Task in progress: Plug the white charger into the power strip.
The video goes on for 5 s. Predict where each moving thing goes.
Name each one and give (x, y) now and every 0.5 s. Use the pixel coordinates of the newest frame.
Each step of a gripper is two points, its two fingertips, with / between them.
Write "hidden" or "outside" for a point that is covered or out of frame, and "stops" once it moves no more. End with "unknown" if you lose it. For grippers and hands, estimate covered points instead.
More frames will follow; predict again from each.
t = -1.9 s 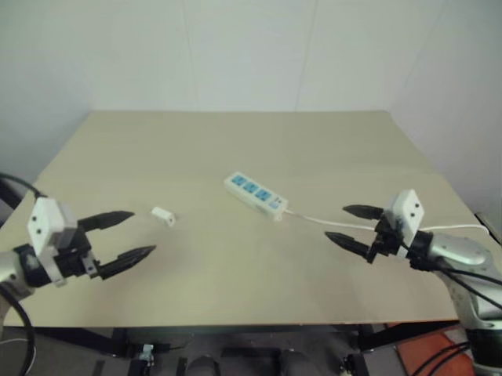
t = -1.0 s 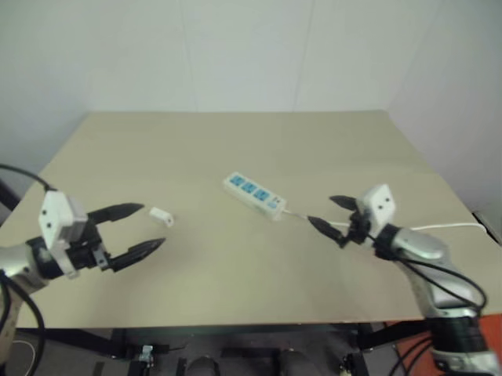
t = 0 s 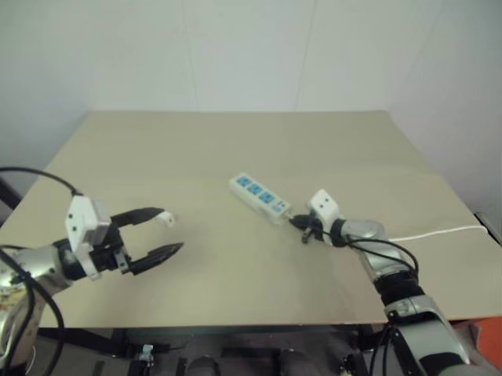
white power strip with blue sockets: (260, 198) (262, 226) (259, 226) (259, 226) (258, 226) (254, 227) (248, 227) (235, 251) (230, 257) stops
left gripper: (166, 210)/(184, 243) (167, 204)/(186, 237) (171, 203)/(189, 237) (173, 203)/(190, 238) (173, 203)/(190, 238) (173, 203)/(190, 238) (158, 179)/(175, 212) (154, 174)/(153, 210) (158, 183)/(150, 215) (164, 194)/(152, 221) (169, 205)/(154, 226)
right gripper: (291, 217)/(289, 220) (294, 249)/(291, 253) (297, 236)/(285, 254) (288, 228)/(270, 248) (279, 227)/(258, 243) (275, 227)/(255, 242) (273, 223)/(256, 243) (259, 238)/(251, 267) (255, 242)/(248, 273) stops

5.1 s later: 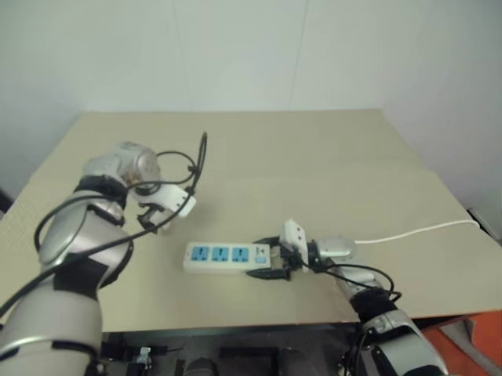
white charger: (158, 219) (158, 219) (174, 205) (202, 180) (209, 185) (216, 201) (232, 218) (238, 232) (239, 240) (239, 248) (240, 250)
left gripper: (170, 208)/(155, 228) (167, 211)/(154, 231) (182, 199)/(175, 213) (212, 175)/(208, 190) (221, 175)/(220, 191) (227, 187)/(228, 203) (242, 204)/(243, 219) (246, 219)/(249, 232) (247, 228)/(249, 241) (247, 236)/(249, 249) (248, 238)/(250, 251)

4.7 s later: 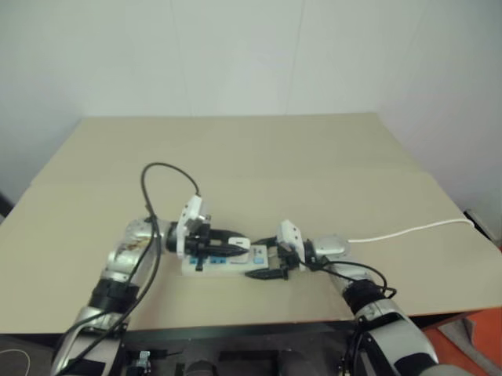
left gripper: (247, 238)/(249, 251) (248, 239)/(251, 251) (248, 239)/(251, 251) (247, 240)/(249, 252) (245, 241)/(247, 254) (244, 244)/(246, 257) (243, 245)/(246, 258) (241, 245)/(242, 265) (240, 243)/(240, 272) (222, 211)/(219, 247) (212, 211)/(207, 249)
right gripper: (250, 244)/(244, 274) (250, 244)/(244, 274) (250, 244)/(243, 274) (250, 244)/(243, 274) (249, 244)/(243, 274) (249, 244)/(242, 274) (249, 244)/(242, 274) (248, 244)/(242, 274) (248, 244)/(242, 274) (247, 243)/(242, 274) (262, 242)/(259, 273)

